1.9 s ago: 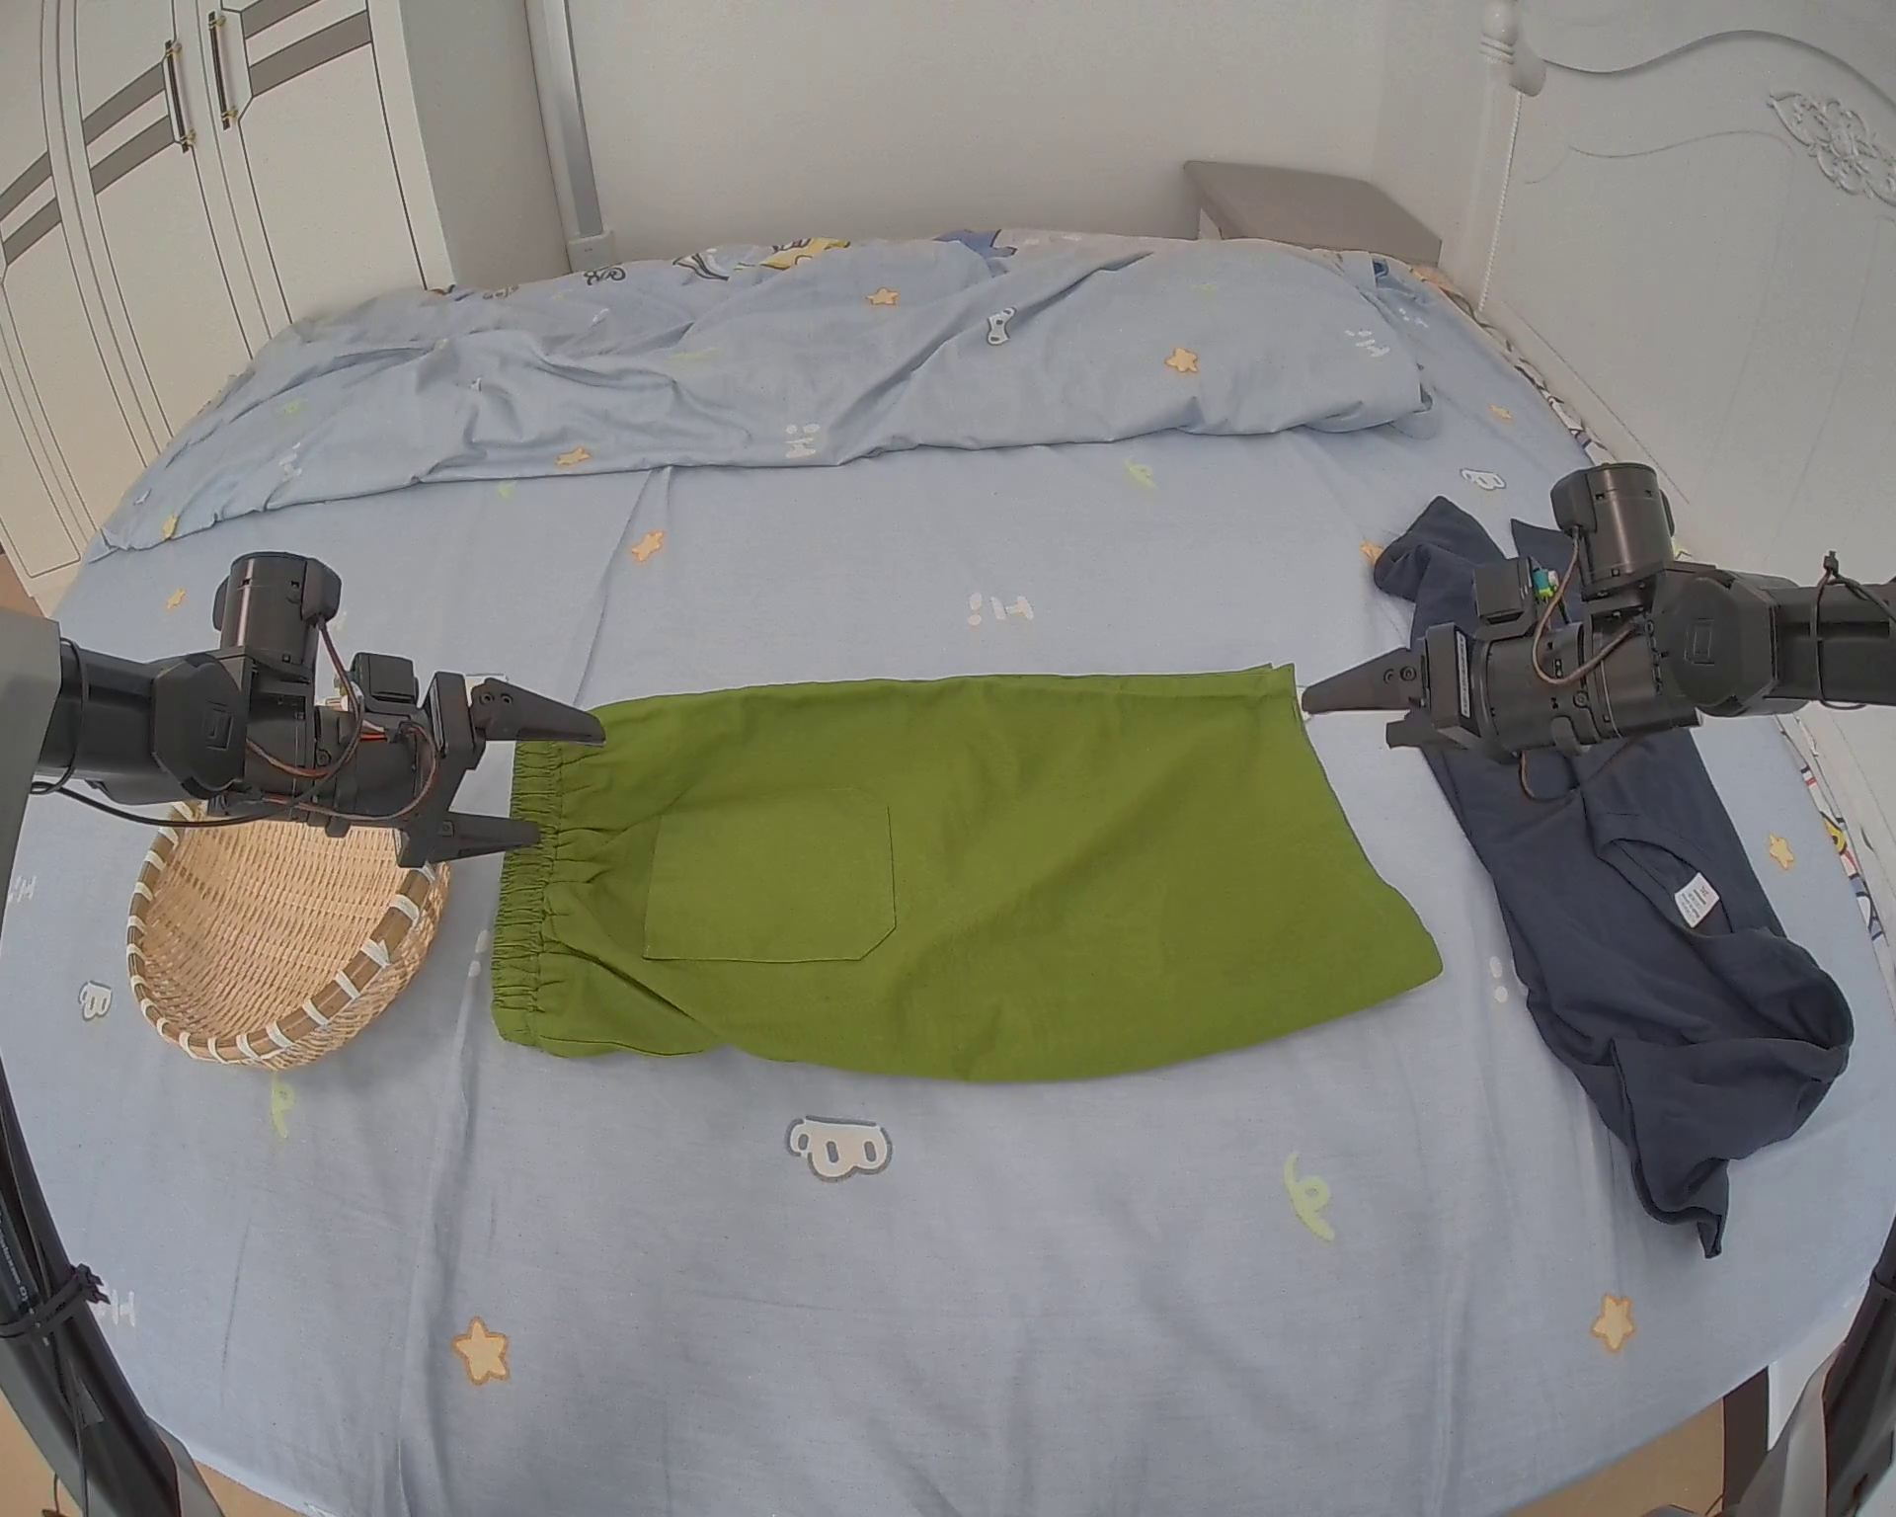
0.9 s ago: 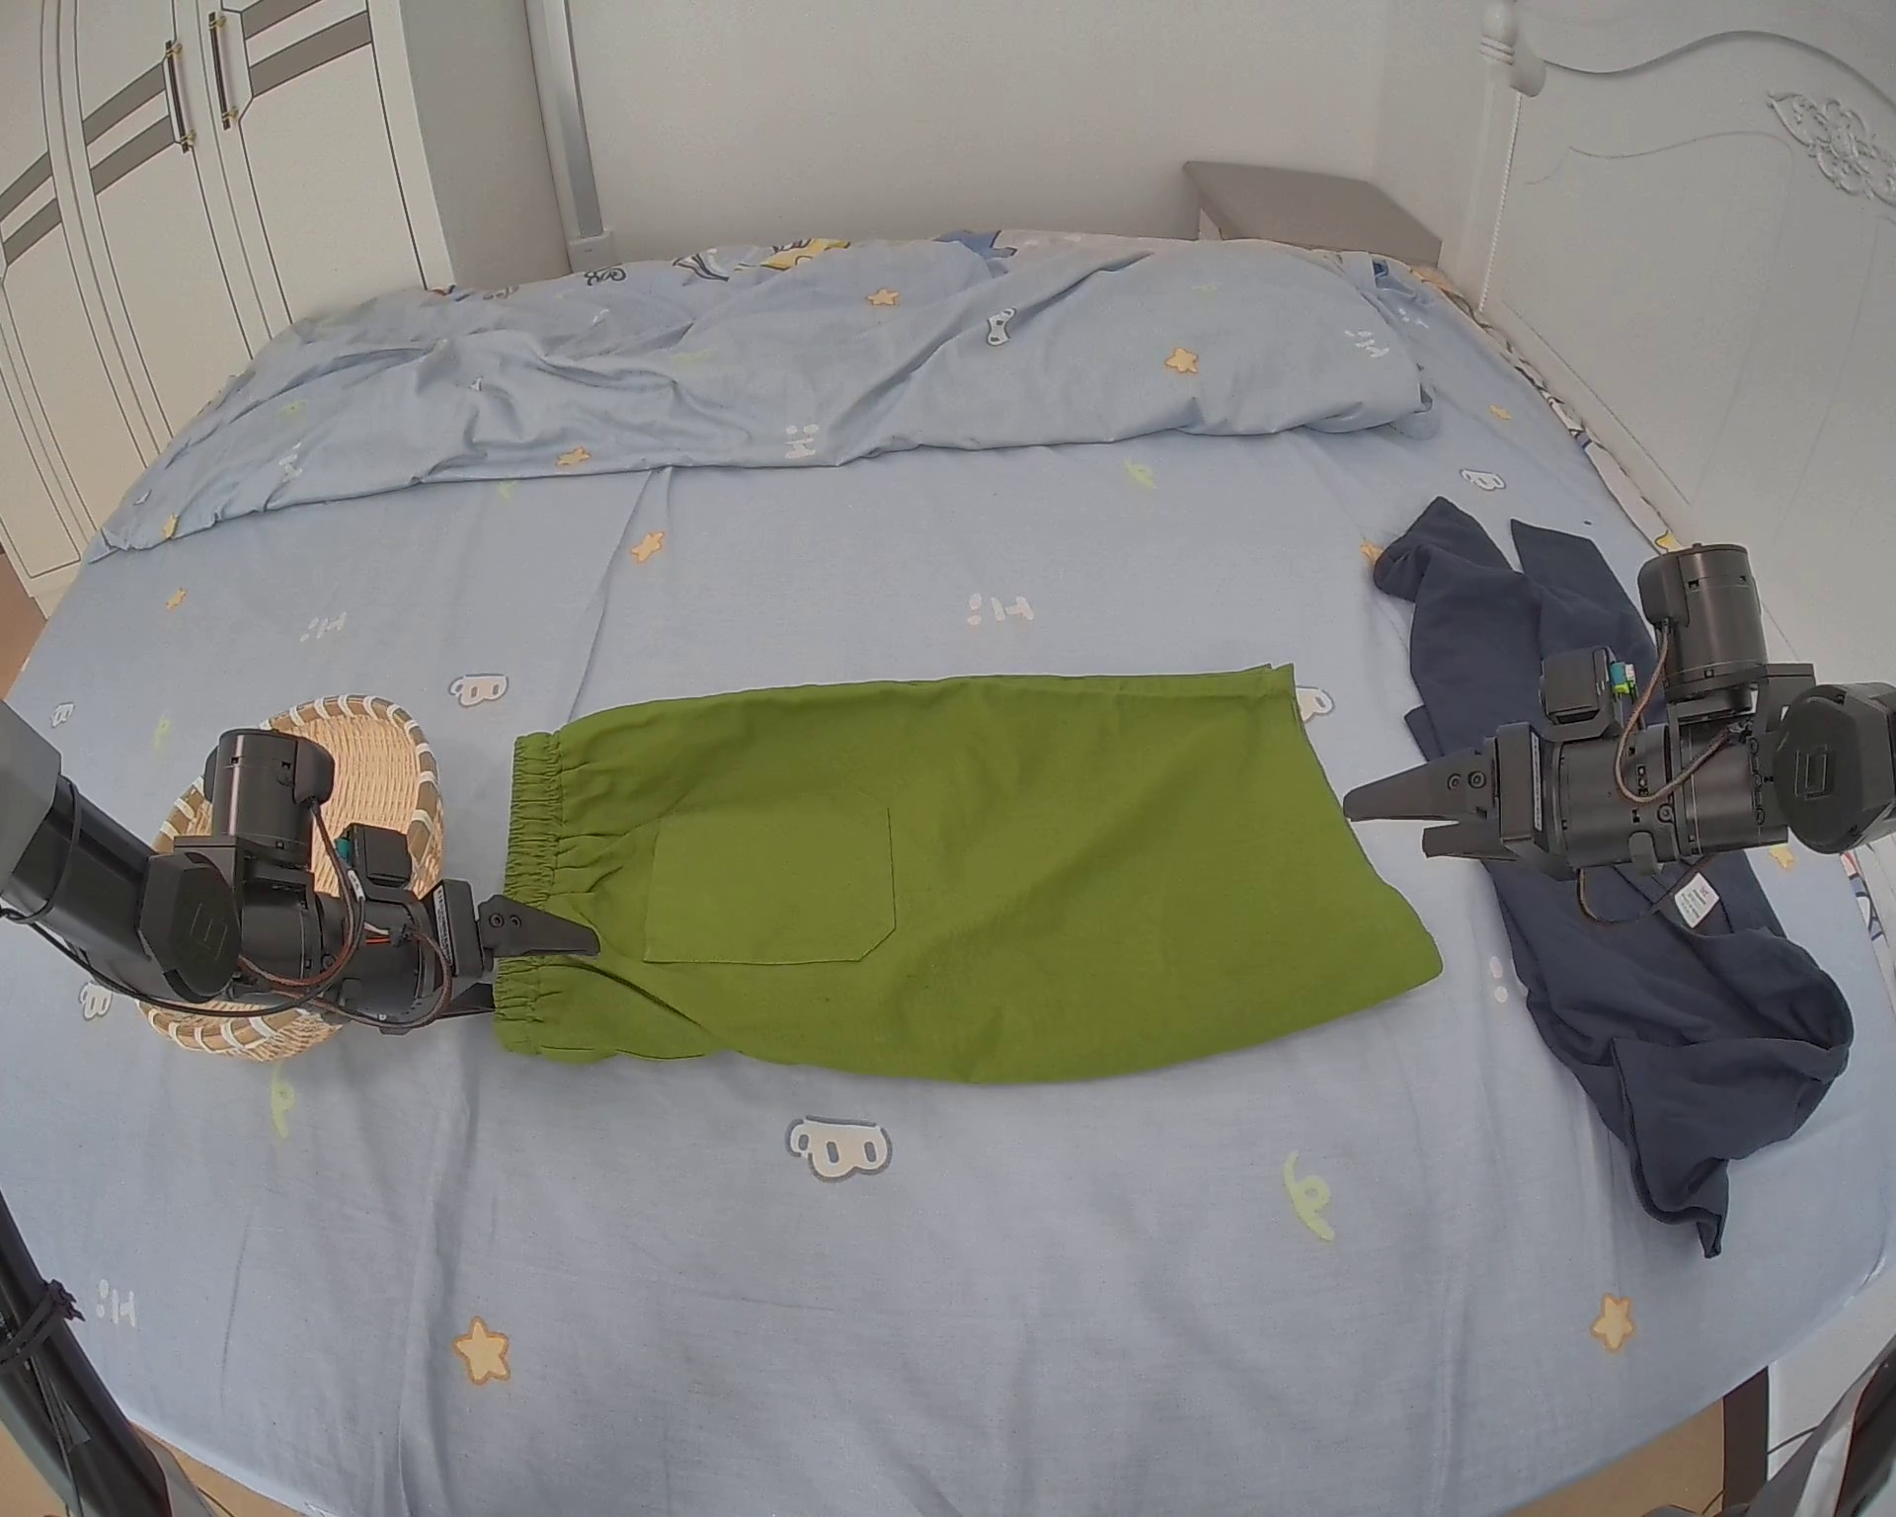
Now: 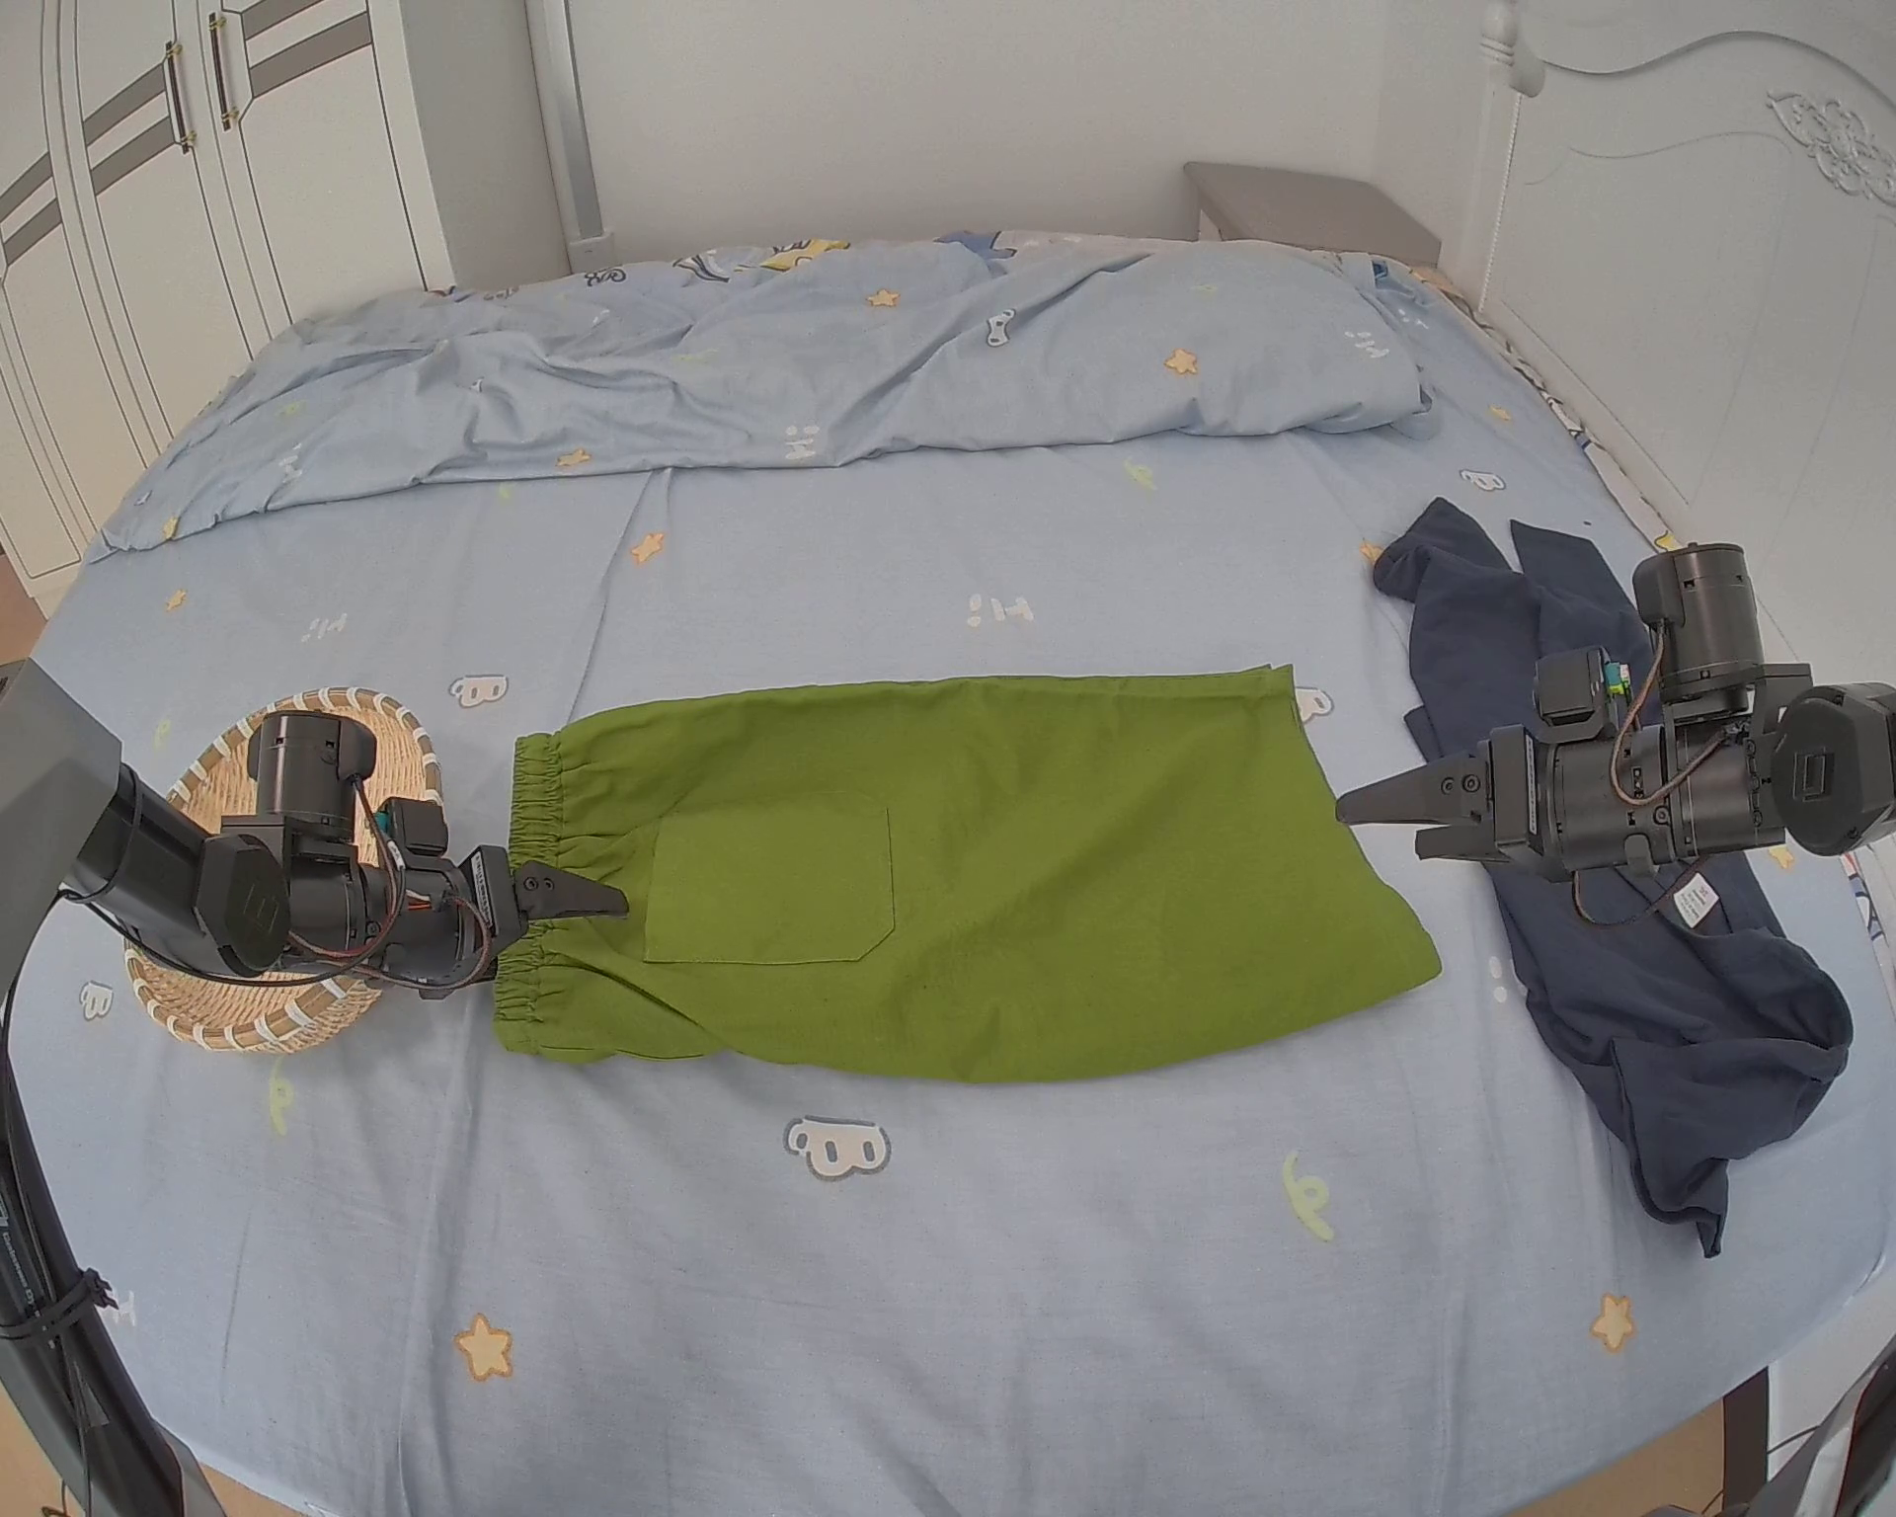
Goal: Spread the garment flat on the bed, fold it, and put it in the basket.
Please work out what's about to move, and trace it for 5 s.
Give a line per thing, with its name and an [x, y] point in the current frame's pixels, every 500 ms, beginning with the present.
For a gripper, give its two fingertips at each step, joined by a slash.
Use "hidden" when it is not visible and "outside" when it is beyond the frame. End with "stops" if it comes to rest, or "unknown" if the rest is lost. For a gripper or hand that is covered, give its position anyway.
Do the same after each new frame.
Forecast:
green shorts: [954, 874] [954, 871] [954, 871] [954, 872] [954, 874] [959, 868] [972, 888] [991, 1003] [986, 1150] [955, 1209] [883, 1231]
robot's left gripper: [537, 951]/[613, 898] [581, 904]/[590, 893] [575, 888]/[584, 877] [578, 891]/[588, 880] [578, 891]/[588, 880] [577, 890]/[587, 879] [573, 892]/[582, 881] [554, 999]/[565, 988] [515, 1221]/[526, 1215] [483, 1253]/[495, 1249] [400, 1202]/[414, 1198]
robot's right gripper: [1333, 815]/[1409, 846] [1331, 805]/[1409, 838] [1299, 847]/[1384, 867] [1273, 886]/[1354, 906] [1264, 902]/[1331, 928] [1329, 890]/[1335, 892] [1360, 857]/[1366, 860] [1406, 1003]/[1413, 1006] [1437, 1177]/[1443, 1178] [1407, 1232]/[1430, 1230] [1399, 1160]/[1468, 1165]

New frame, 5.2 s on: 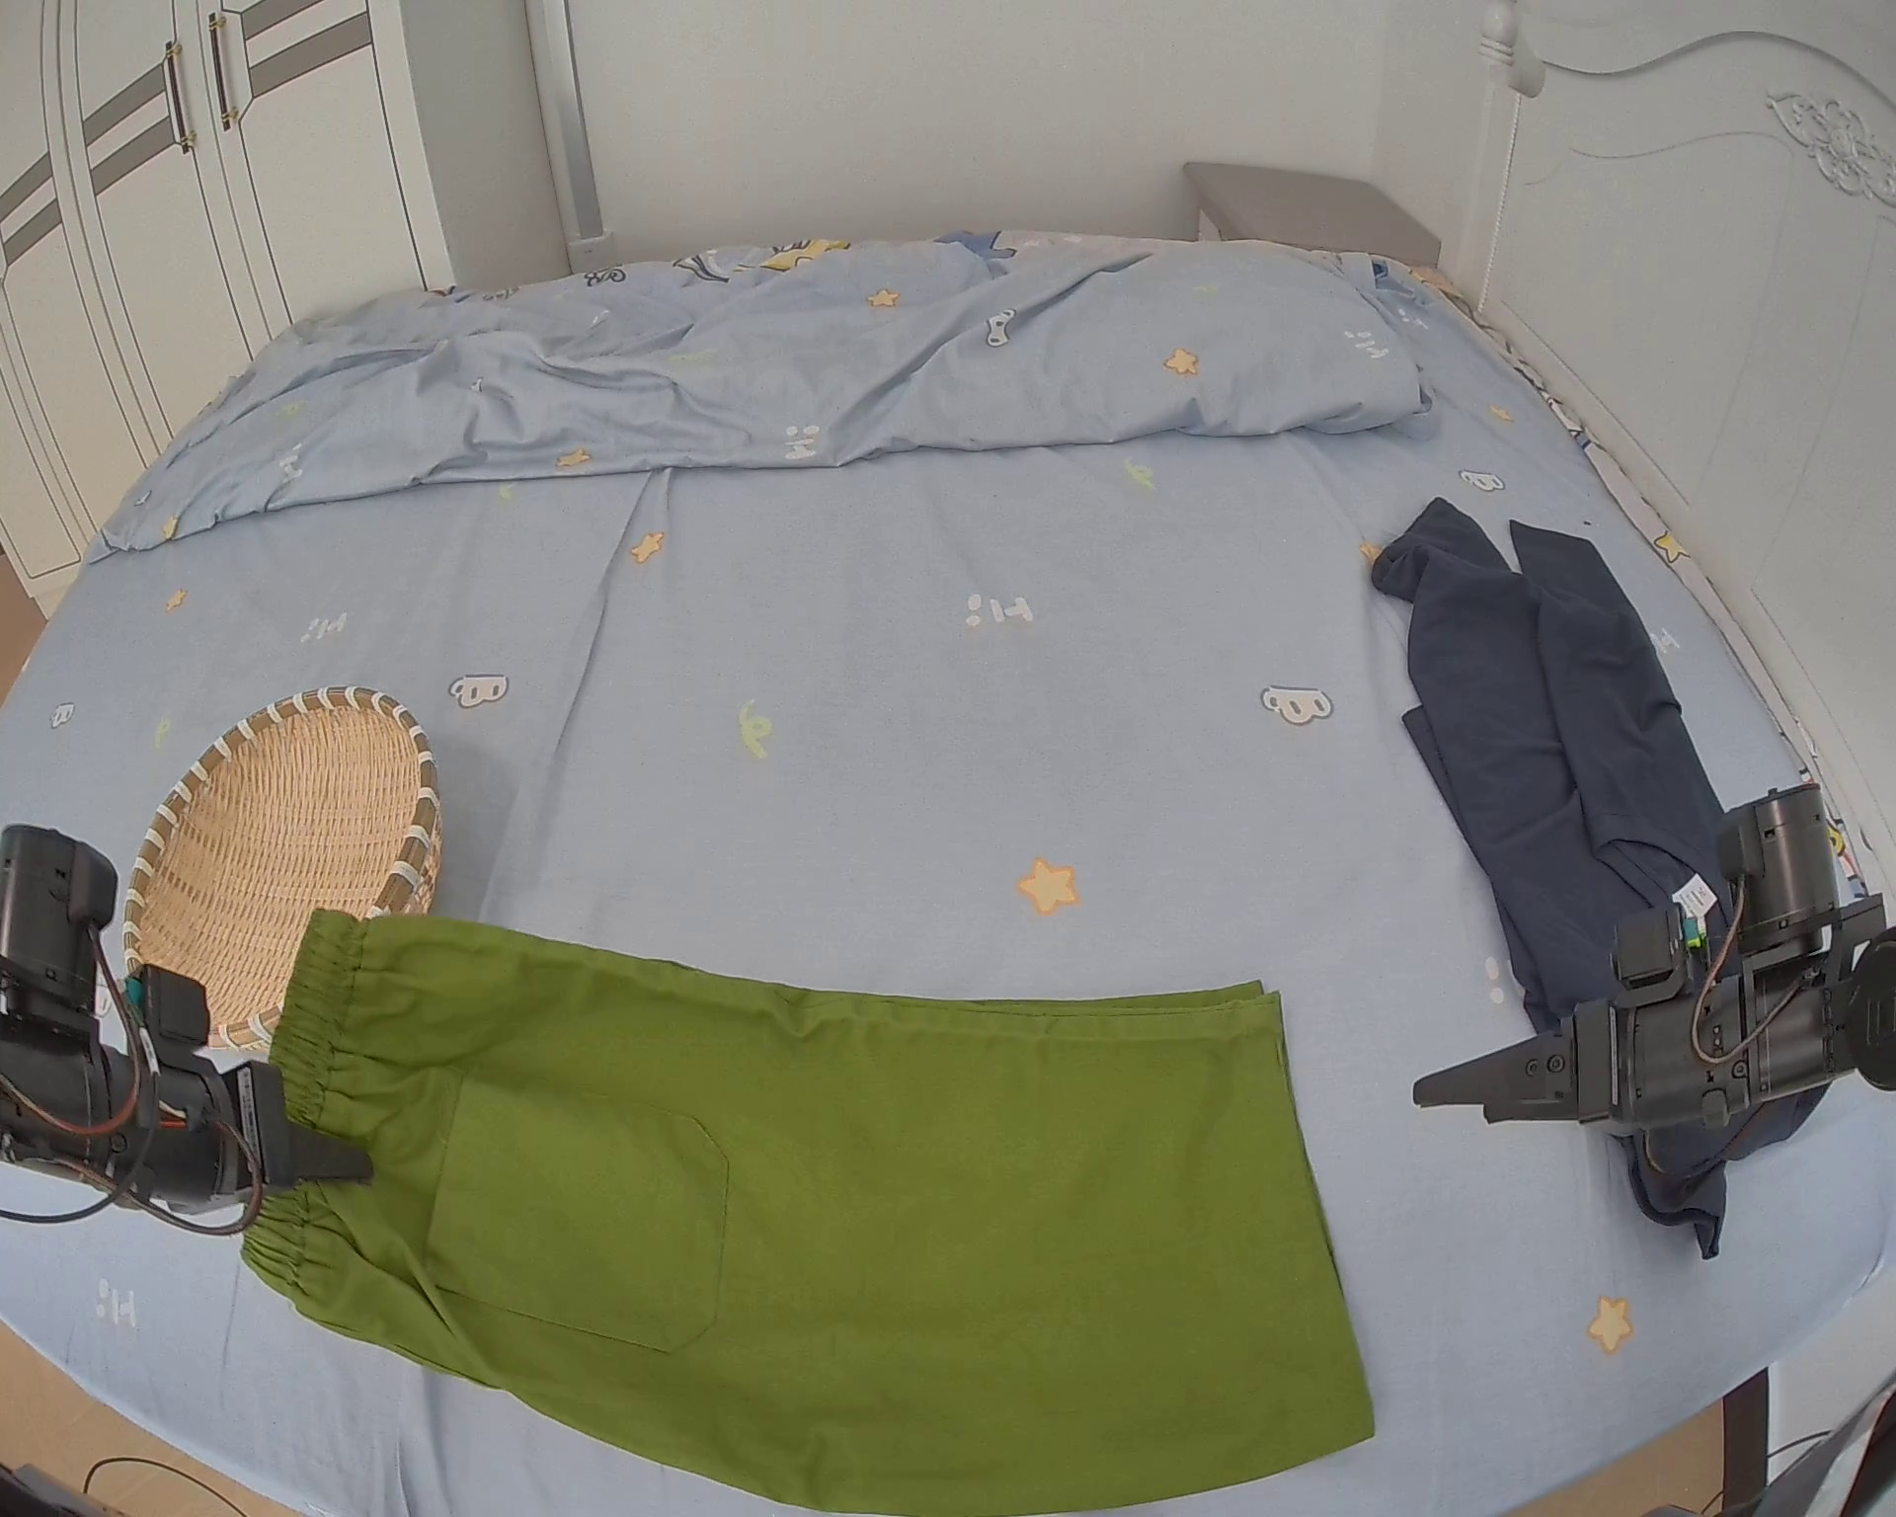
green shorts: [844, 1230] [791, 1200] [821, 1182] [936, 1204] [1031, 1223] [1043, 1235] [1043, 1244] [1043, 1244] [1043, 1244] [1028, 1244] [952, 1240]
robot's left gripper: [343, 1157]/[358, 1152] [320, 1062]/[337, 1057] [488, 1018]/[510, 1014] [814, 1068]/[846, 1070] [1074, 1169]/[1111, 1171] [1115, 1178]/[1318, 1167] [1066, 1144]/[1280, 1056] [719, 1175]/[826, 1127] [749, 1258]/[840, 1232] [851, 1254]/[951, 1229] [889, 1240]/[897, 1235]
robot's right gripper: [1410, 1099]/[1477, 1112] [1417, 1072]/[1483, 1085] [1416, 1074]/[1483, 1086] [1414, 1070]/[1481, 1084] [1408, 1084]/[1477, 1095] [1407, 1087]/[1476, 1098] [1411, 1081]/[1479, 1092] [1487, 985]/[1539, 1008] [1554, 947]/[1589, 967] stops

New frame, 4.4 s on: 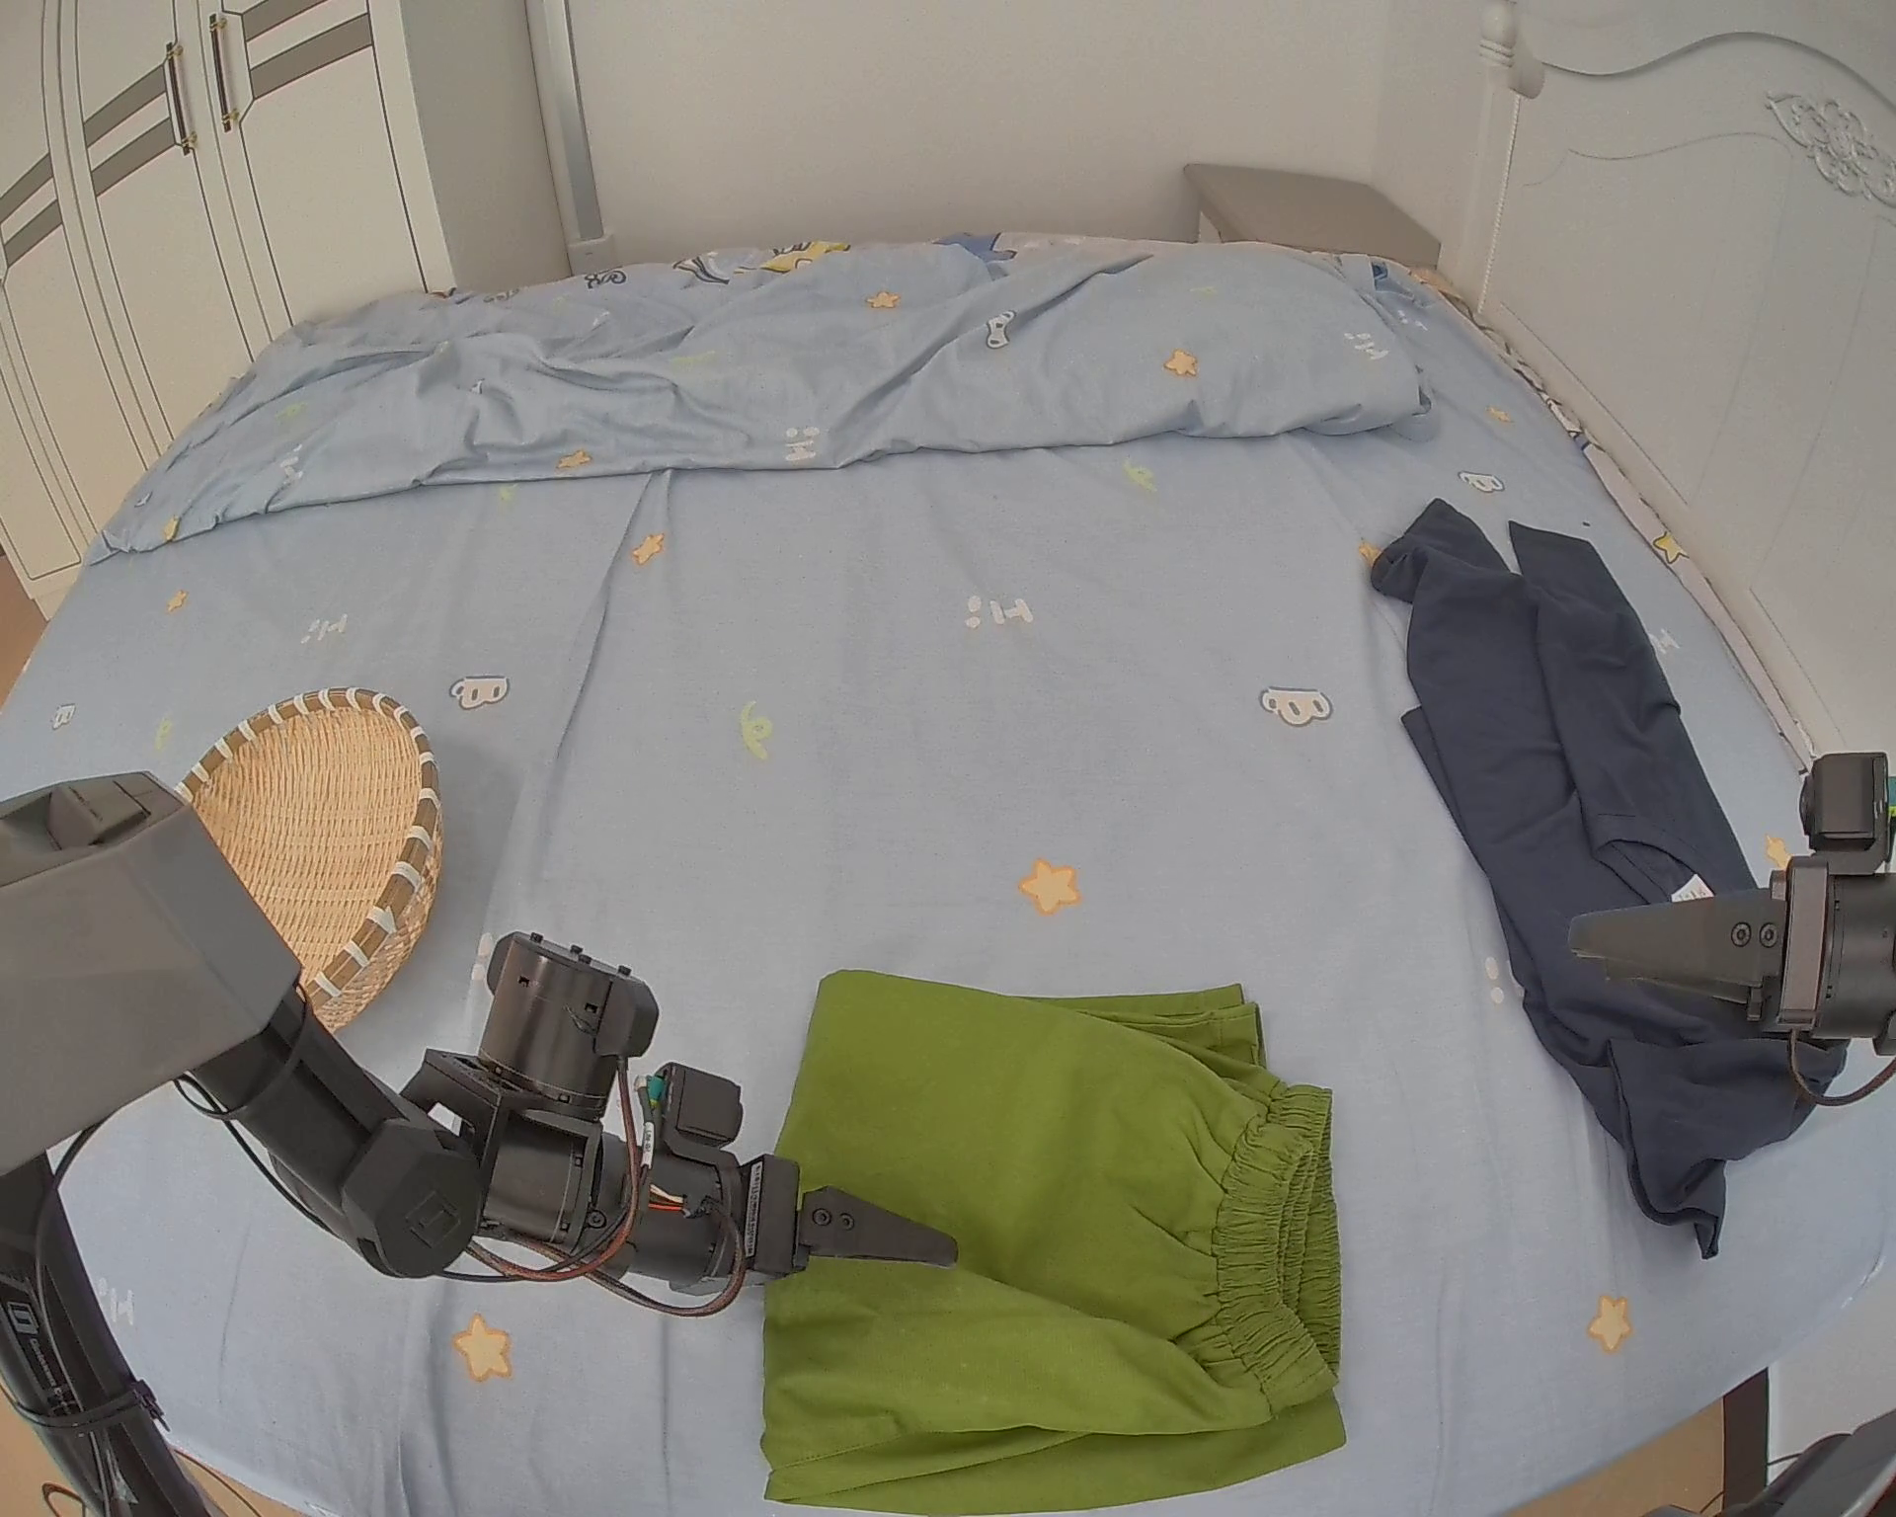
green shorts: [1043, 1244] [967, 1240] [892, 1236] [787, 1136] [721, 1062] [751, 1073] [758, 1018] [667, 844] [560, 787] [514, 833] [520, 872]
robot's left gripper: [835, 1261]/[937, 1239] [907, 1241]/[915, 1237] [796, 1216]/[805, 1209] [641, 1001]/[650, 993] [639, 983]/[648, 975] [652, 1004]/[661, 997] [751, 978]/[762, 978] [588, 720]/[597, 720] [410, 550]/[417, 547] [377, 793]/[383, 786] [413, 886]/[420, 880]
robot's right gripper: [1567, 941]/[1598, 959] [1564, 947]/[1595, 964] [1560, 954]/[1593, 972] [1547, 982]/[1579, 994] [1544, 985]/[1577, 996] [1545, 984]/[1578, 995] [1544, 984]/[1578, 995] [1543, 987]/[1577, 995] [1549, 980]/[1582, 989] [1546, 993]/[1576, 997] [1536, 1015]/[1567, 1013]

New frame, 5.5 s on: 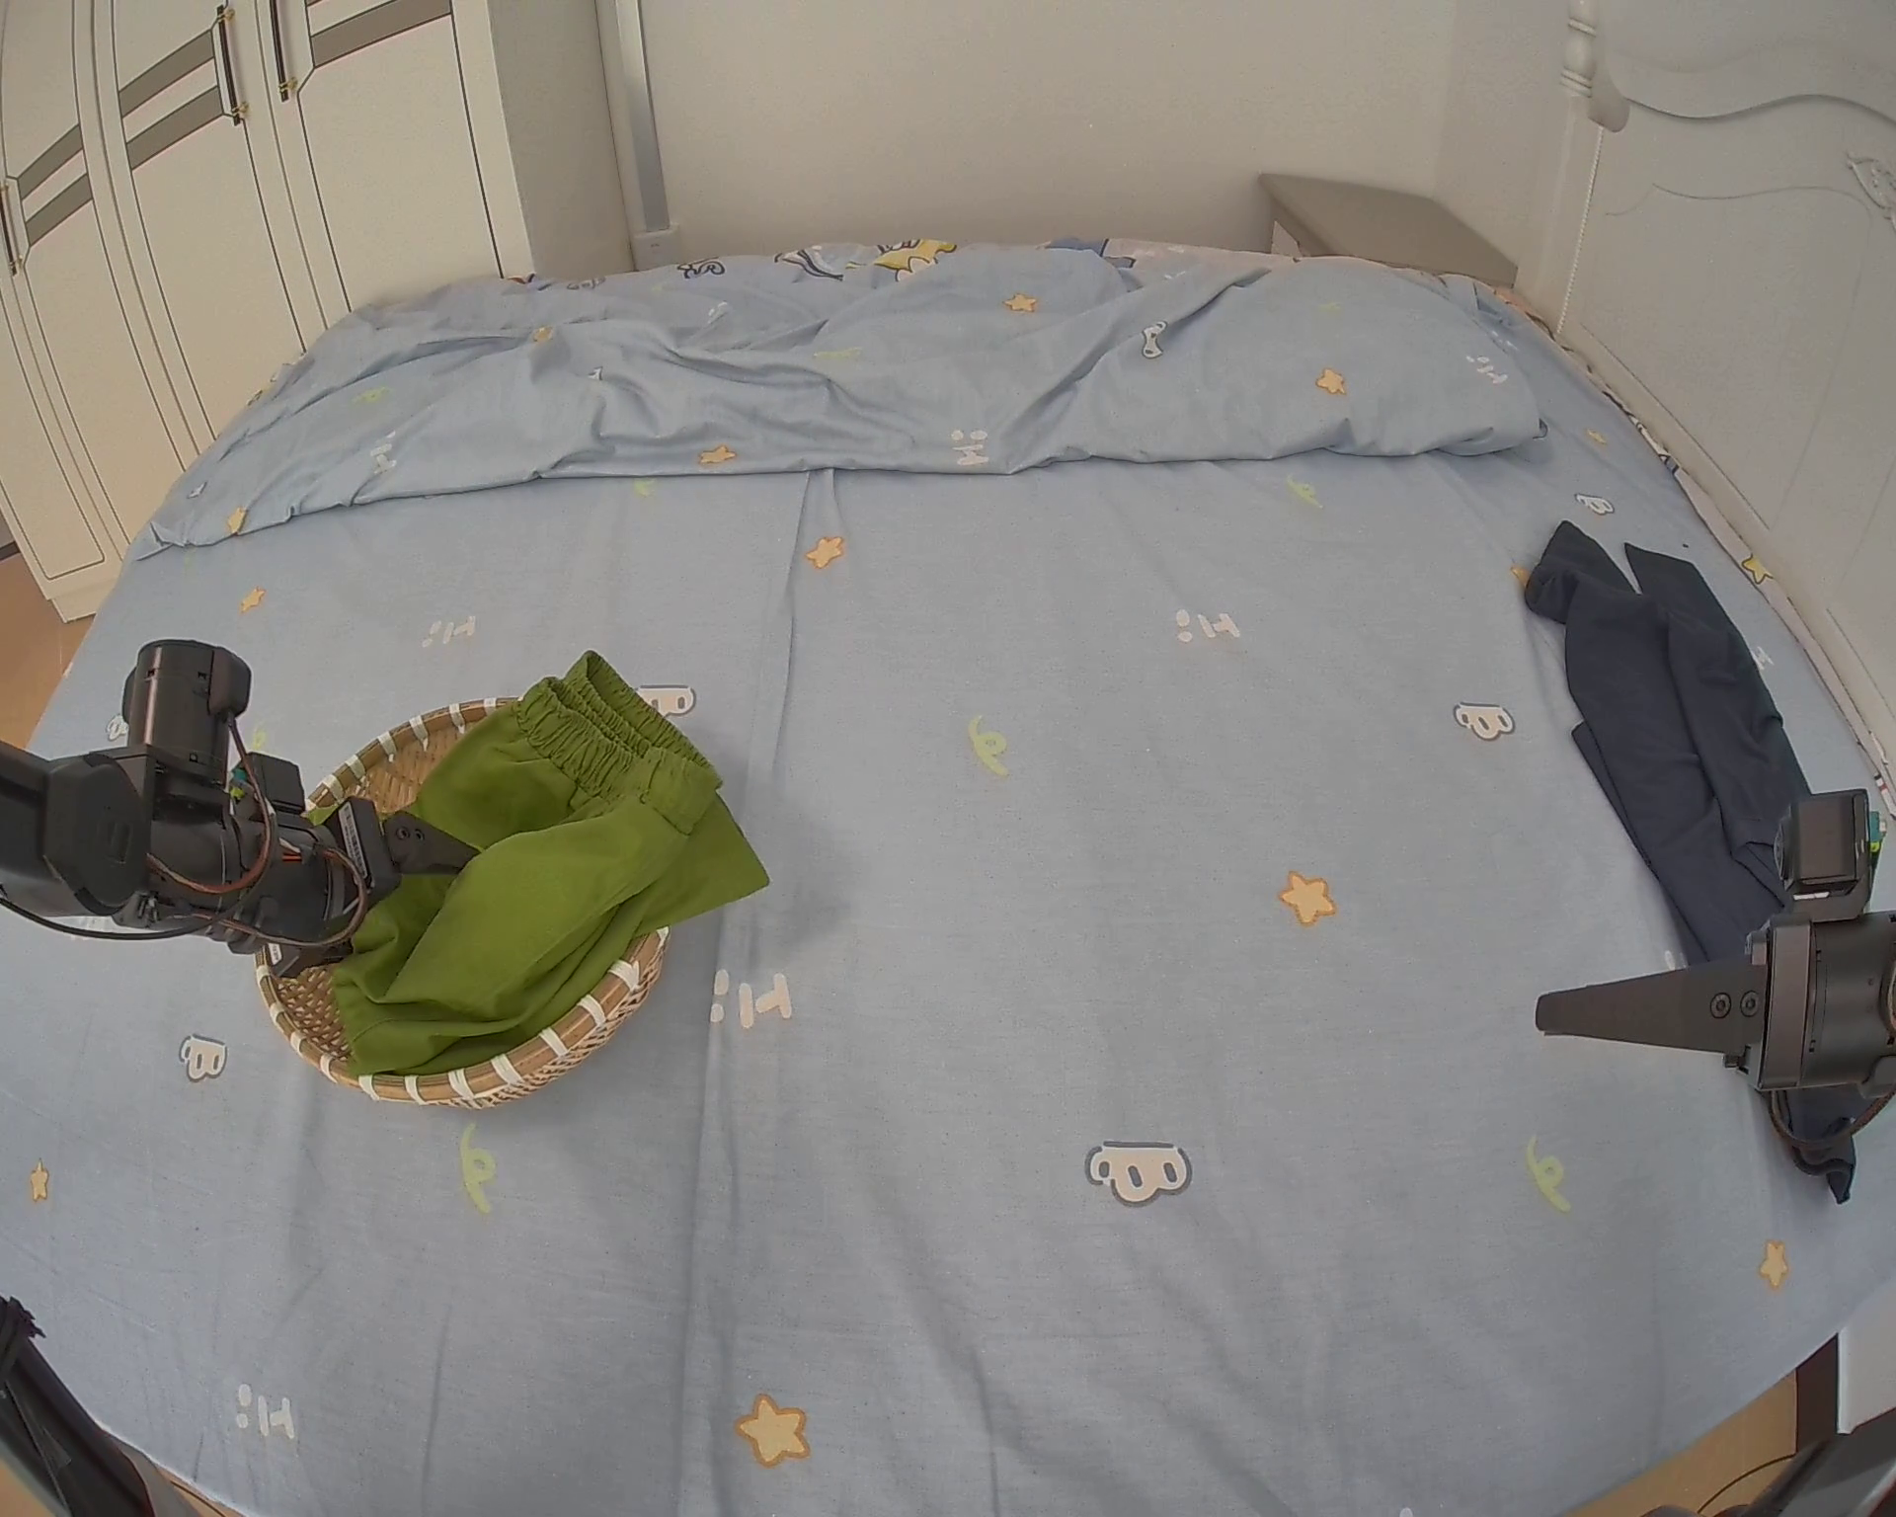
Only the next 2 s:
robot's left gripper: [381, 931]/[470, 858] [282, 836]/[381, 751] [81, 910]/[163, 858] [15, 1248]/[83, 1281] [73, 1265]/[203, 1336]
robot's right gripper: [1533, 1018]/[1564, 1015] [1554, 1046]/[1583, 1004] [1668, 1157]/[1685, 1016] [1701, 1400]/[1747, 1237] [1695, 1426]/[1776, 1286]

